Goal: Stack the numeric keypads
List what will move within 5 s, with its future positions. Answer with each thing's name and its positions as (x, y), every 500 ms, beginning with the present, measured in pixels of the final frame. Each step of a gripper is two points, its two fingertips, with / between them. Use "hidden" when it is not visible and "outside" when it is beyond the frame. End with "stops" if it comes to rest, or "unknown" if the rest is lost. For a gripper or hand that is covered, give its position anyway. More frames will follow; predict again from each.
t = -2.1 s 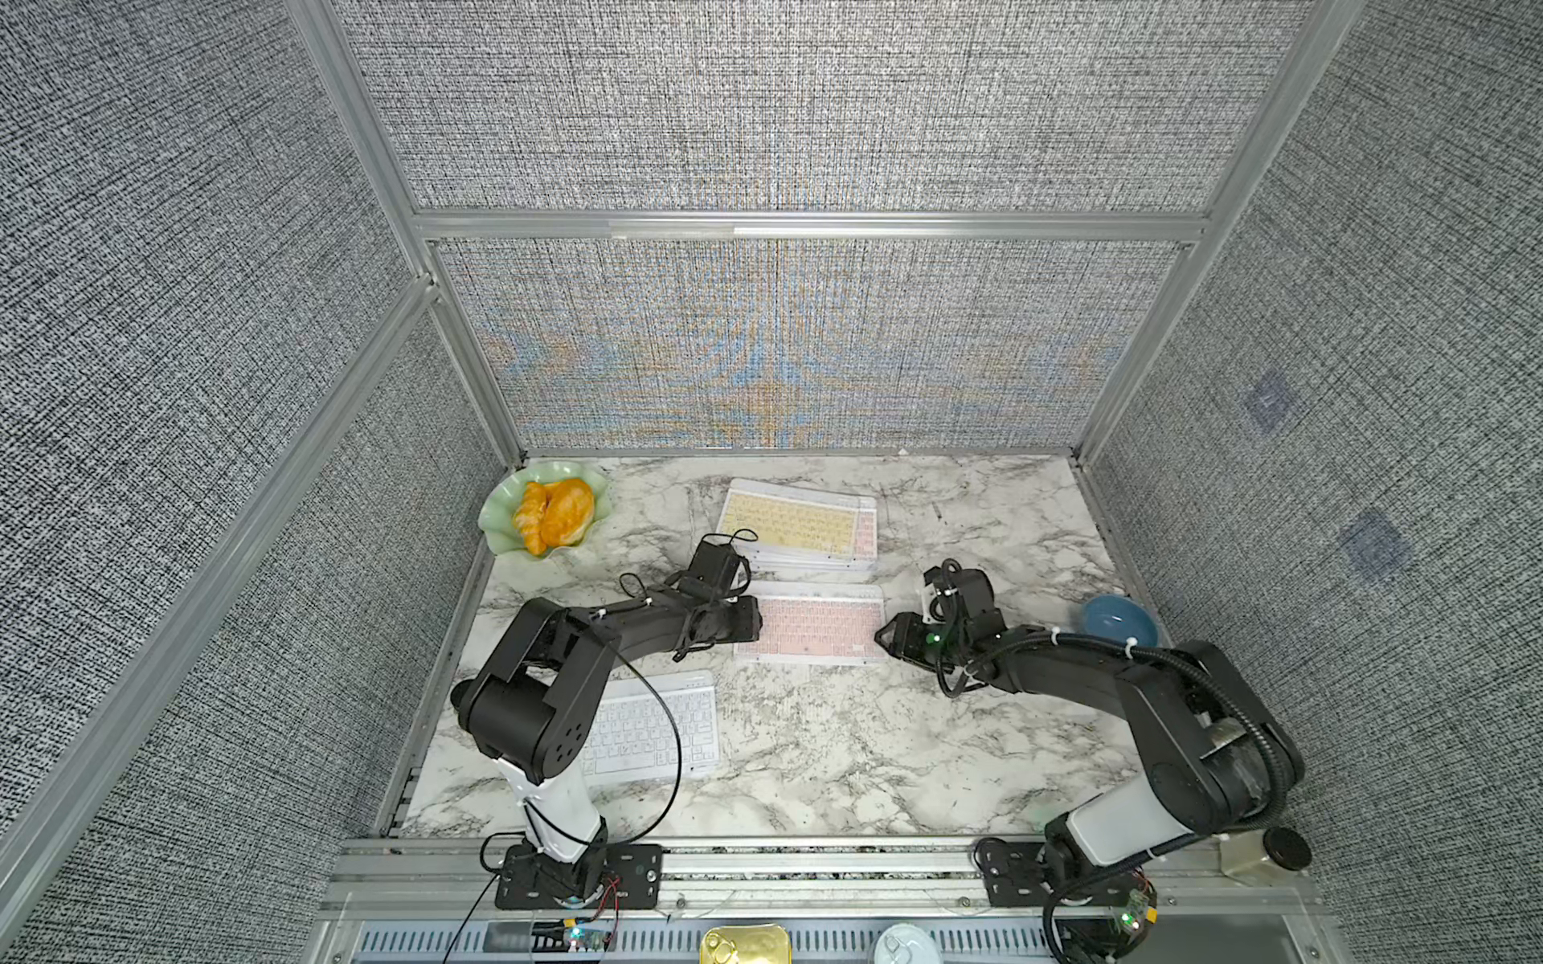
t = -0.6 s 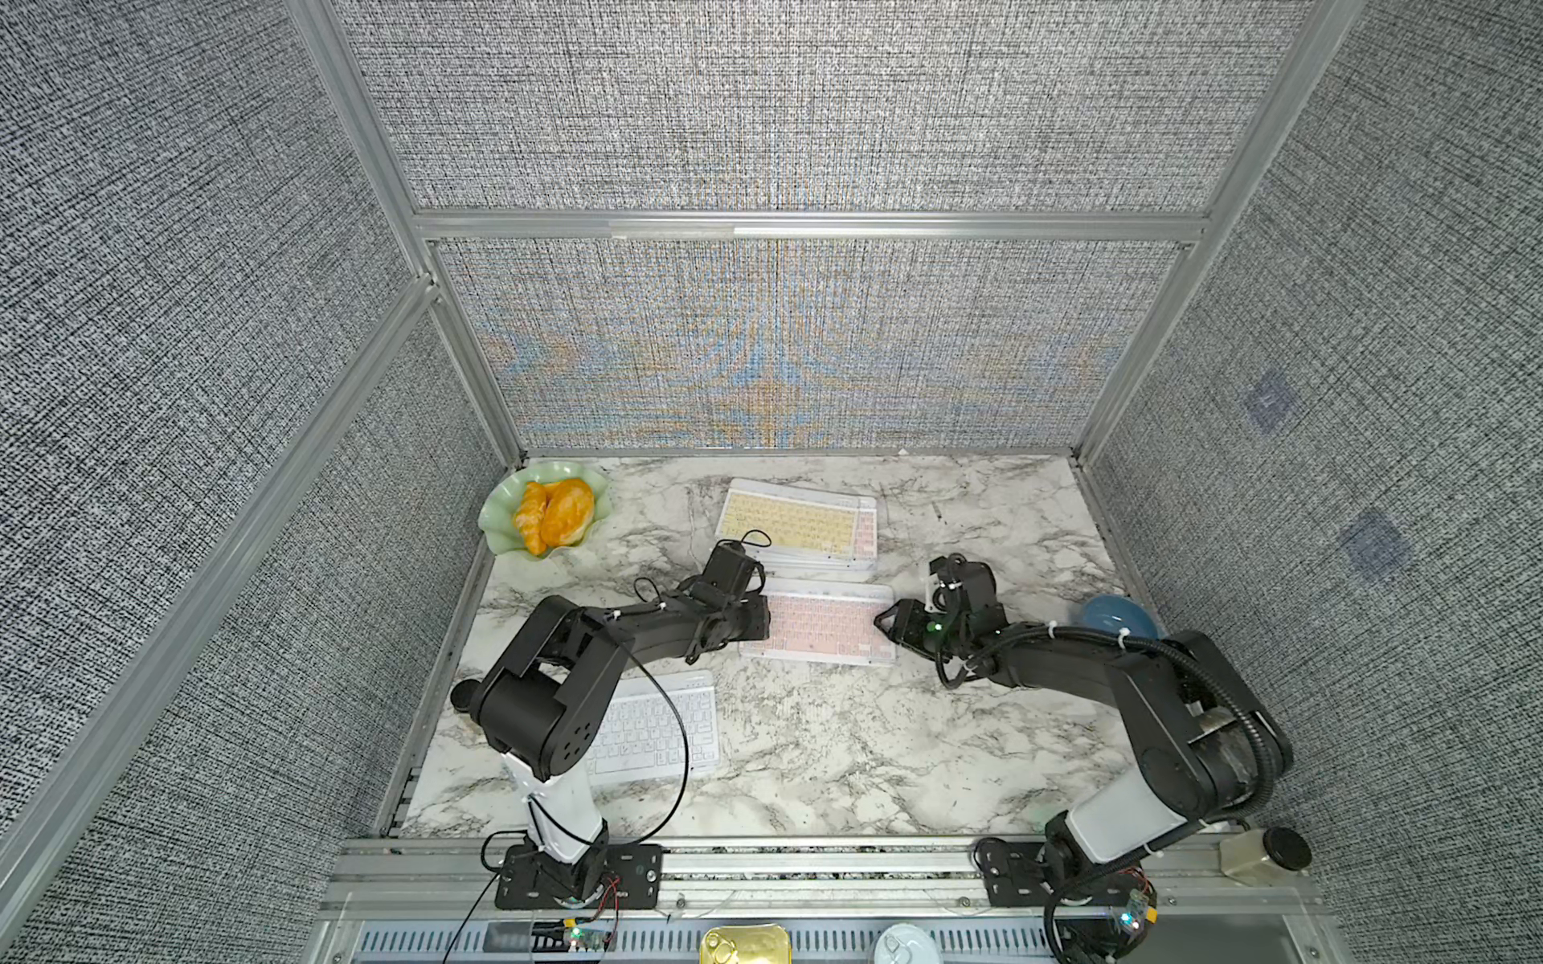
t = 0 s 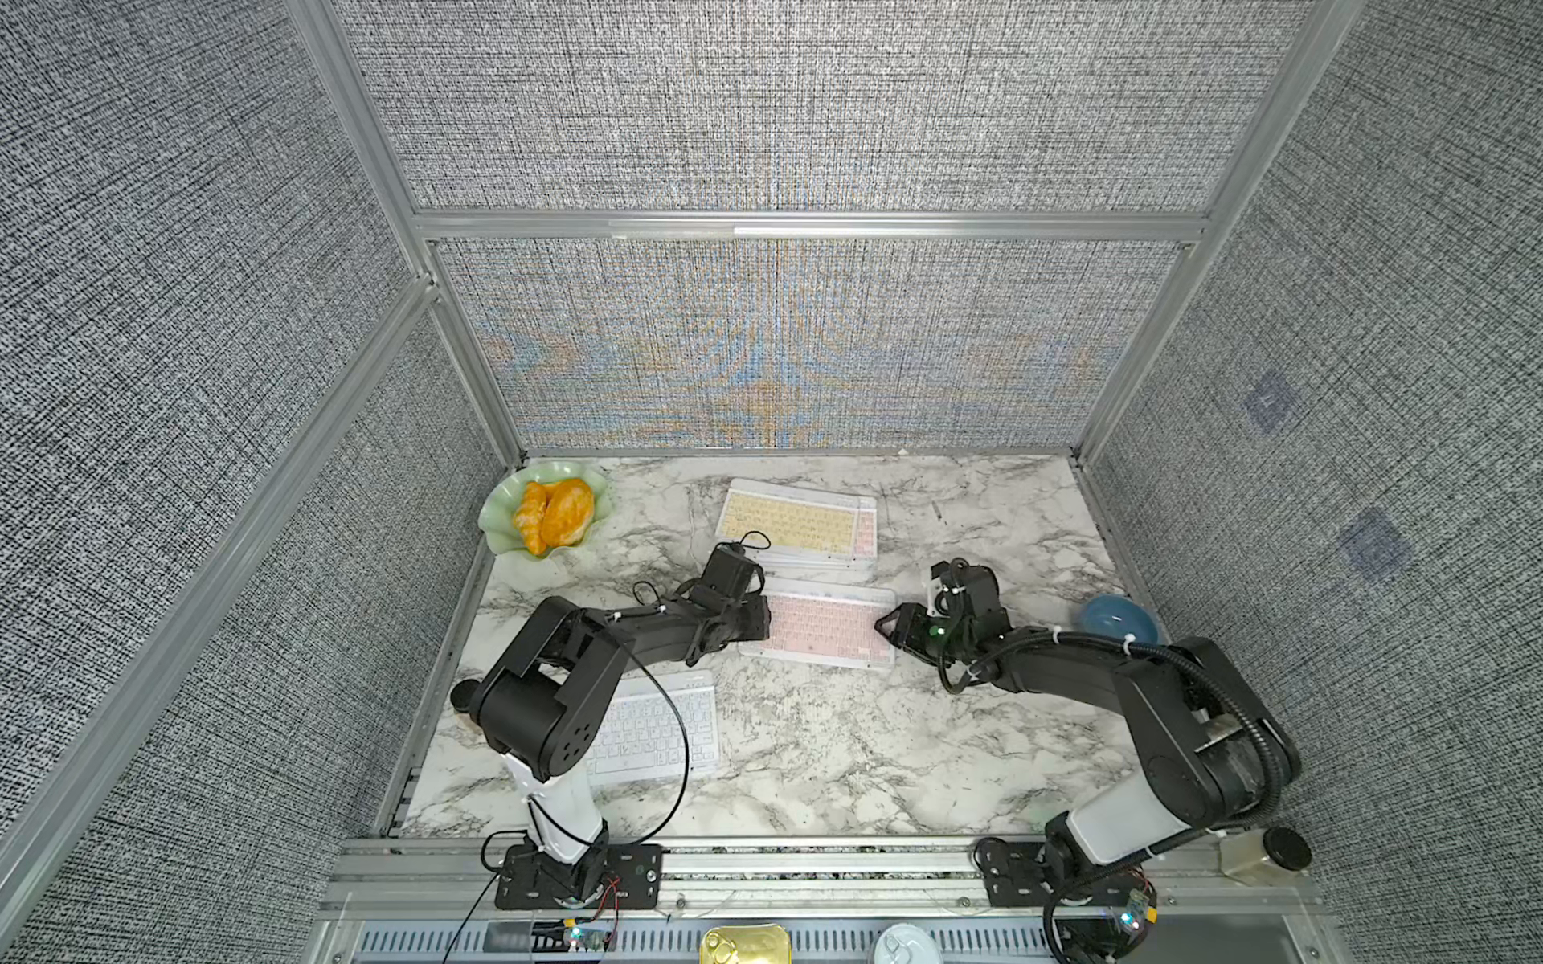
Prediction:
pink keyboard: (822, 627) (828, 628) (832, 629) (832, 629) (835, 627) (840, 622) (844, 619) (845, 618) (851, 595) (836, 552) (808, 503)
left gripper: (767, 605)/(764, 636) (772, 608)/(770, 639) (776, 610)/(773, 641) (774, 610)/(771, 641) (777, 610)/(775, 641) (783, 610)/(780, 641) (786, 611)/(782, 642) (779, 616)/(777, 649) (759, 606)/(759, 639) (735, 588)/(736, 619) (710, 572)/(714, 603)
right gripper: (875, 622)/(880, 634) (882, 620)/(887, 632) (886, 620)/(891, 631) (882, 622)/(887, 631) (881, 622)/(886, 631) (877, 622)/(884, 631) (880, 625)/(887, 634) (888, 628)/(893, 635) (894, 603)/(899, 611) (877, 557)/(882, 564) (845, 504)/(850, 512)

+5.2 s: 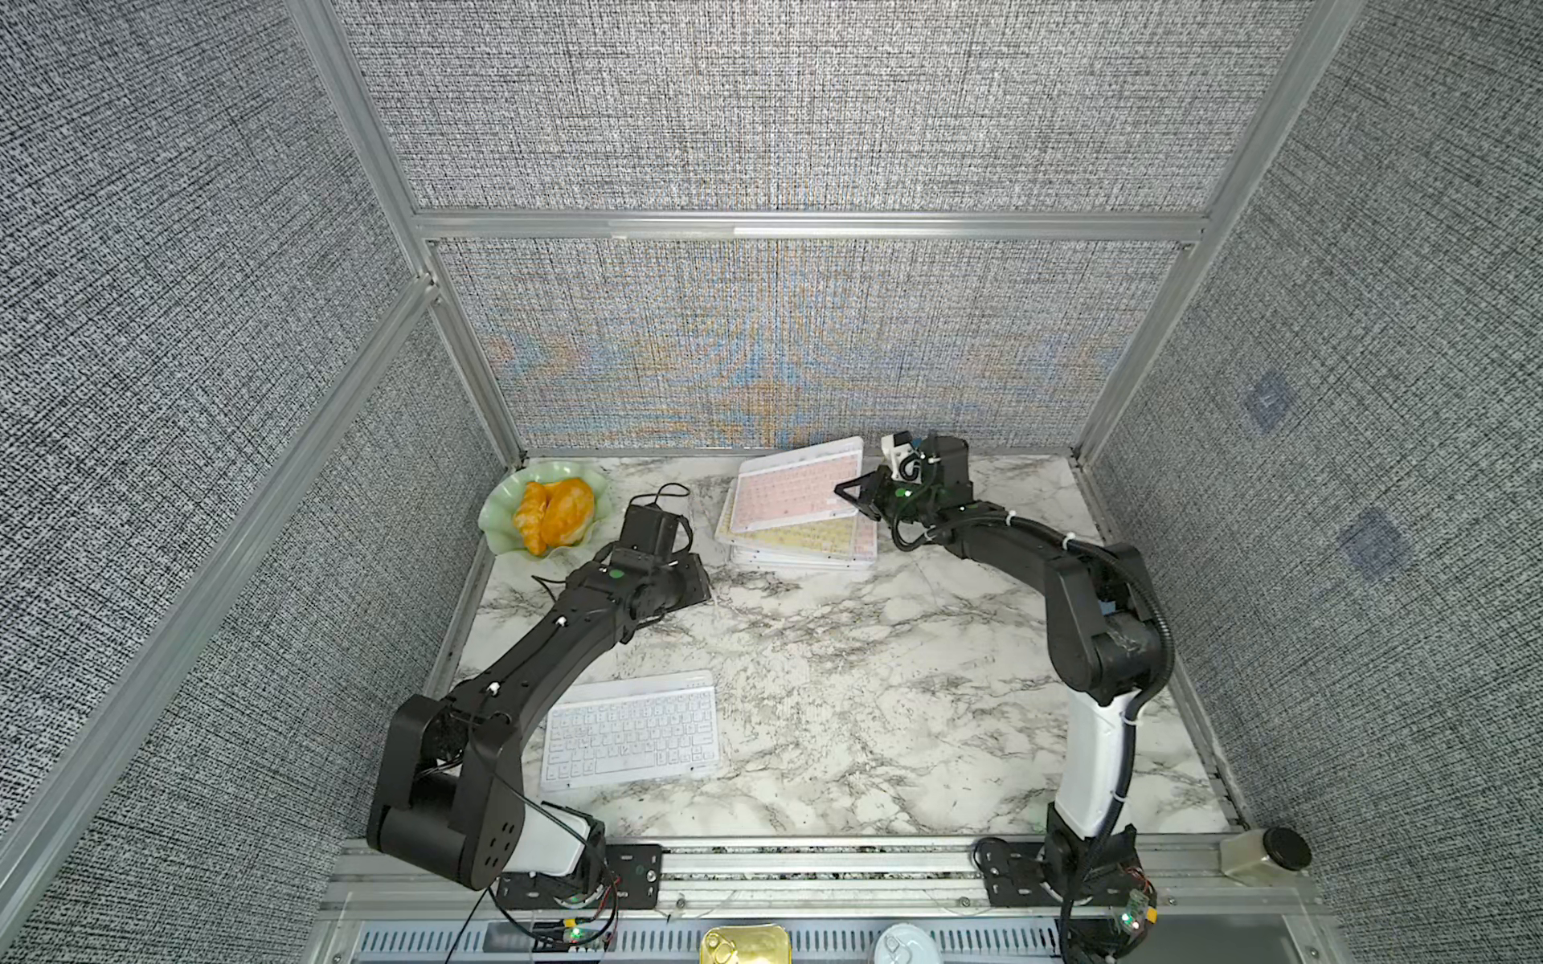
pink keyboard: (798, 487) (793, 506) (796, 511) stops
white keyboard: (632, 730) (632, 730) (632, 730) (632, 730) (632, 730) (632, 730) (633, 730) (643, 729) (694, 713) (764, 676) (804, 653)
left gripper: (702, 566)/(706, 598) (699, 574)/(704, 607) (699, 578)/(704, 612) (697, 583)/(704, 619) (694, 593)/(702, 629) (705, 631)/(710, 667) (713, 658)/(716, 693) (727, 676)/(729, 709) (773, 647)/(773, 679) (840, 626)/(839, 657) (846, 620)/(845, 650)
right gripper: (834, 487)/(839, 494) (837, 509)/(841, 516) (841, 521)/(846, 528) (849, 525)/(853, 530) (875, 513)/(880, 521) (881, 525)/(886, 532) (878, 556)/(882, 563) (876, 581)/(881, 589) (887, 587)/(892, 594) (906, 597)/(909, 605) (914, 613)/(919, 622)

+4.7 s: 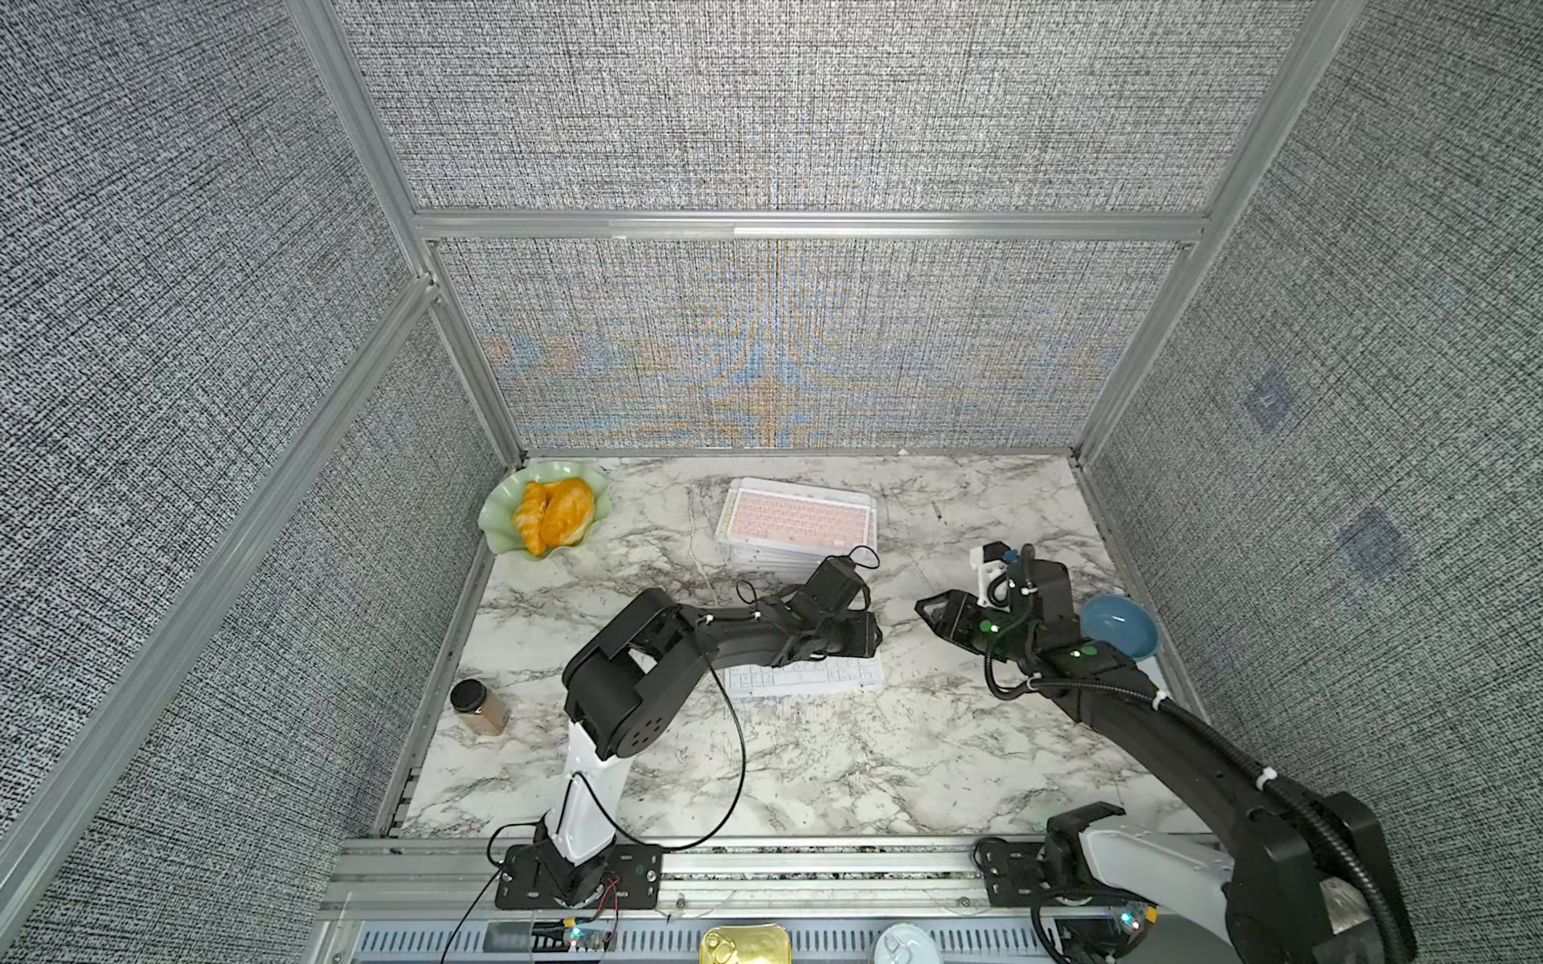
white keyboard: (803, 656) (805, 652) (805, 651) (807, 650) (811, 647) (815, 645) (818, 642) (828, 635) (837, 630) (840, 624) (842, 589)
left gripper: (875, 624)/(873, 653) (821, 616)/(821, 647) (773, 628)/(774, 660) (747, 638)/(749, 669) (753, 635)/(754, 668) (759, 633)/(759, 666) (763, 631)/(763, 665) (770, 630)/(770, 664) (775, 631)/(775, 665) (767, 627)/(767, 660) (749, 619)/(751, 652)
right gripper: (914, 602)/(919, 612) (914, 623)/(919, 630) (900, 632)/(905, 641) (887, 636)/(892, 646) (882, 634)/(887, 645) (876, 632)/(881, 644) (873, 630)/(878, 642) (868, 630)/(874, 641) (868, 633)/(875, 642) (876, 624)/(883, 633) (880, 590)/(887, 598)

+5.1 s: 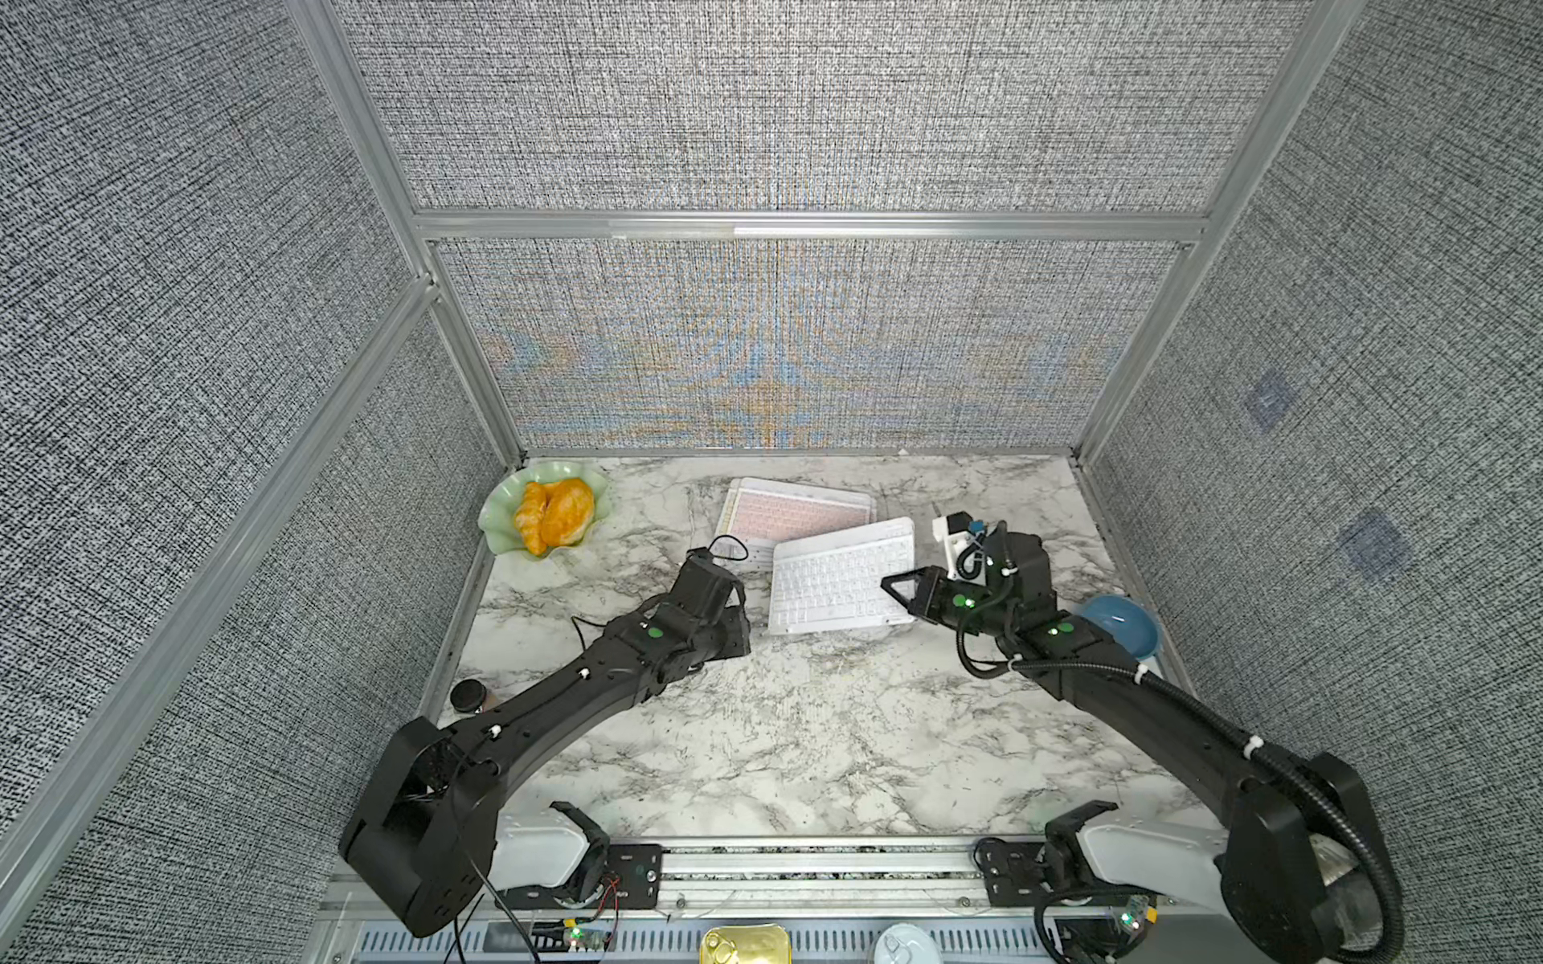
white keyboard: (841, 578) (821, 516) (805, 495) (800, 503) (796, 512) stops
left gripper: (745, 619)/(747, 653) (740, 618)/(742, 651) (738, 617)/(740, 651) (738, 617)/(740, 651) (736, 619)/(738, 652) (725, 616)/(729, 646) (649, 609)/(704, 624) (586, 593)/(671, 590) (545, 597)/(639, 586) (534, 592)/(616, 578) (545, 586)/(618, 577)
right gripper: (880, 581)/(887, 588) (856, 519)/(861, 526) (839, 495)/(845, 503) (840, 502)/(846, 510) (851, 506)/(858, 515) (877, 502)/(881, 512) (923, 530)/(929, 552) (969, 580)/(972, 610) (1001, 590)/(999, 629) (1010, 581)/(1010, 627) (1010, 575)/(1014, 619)

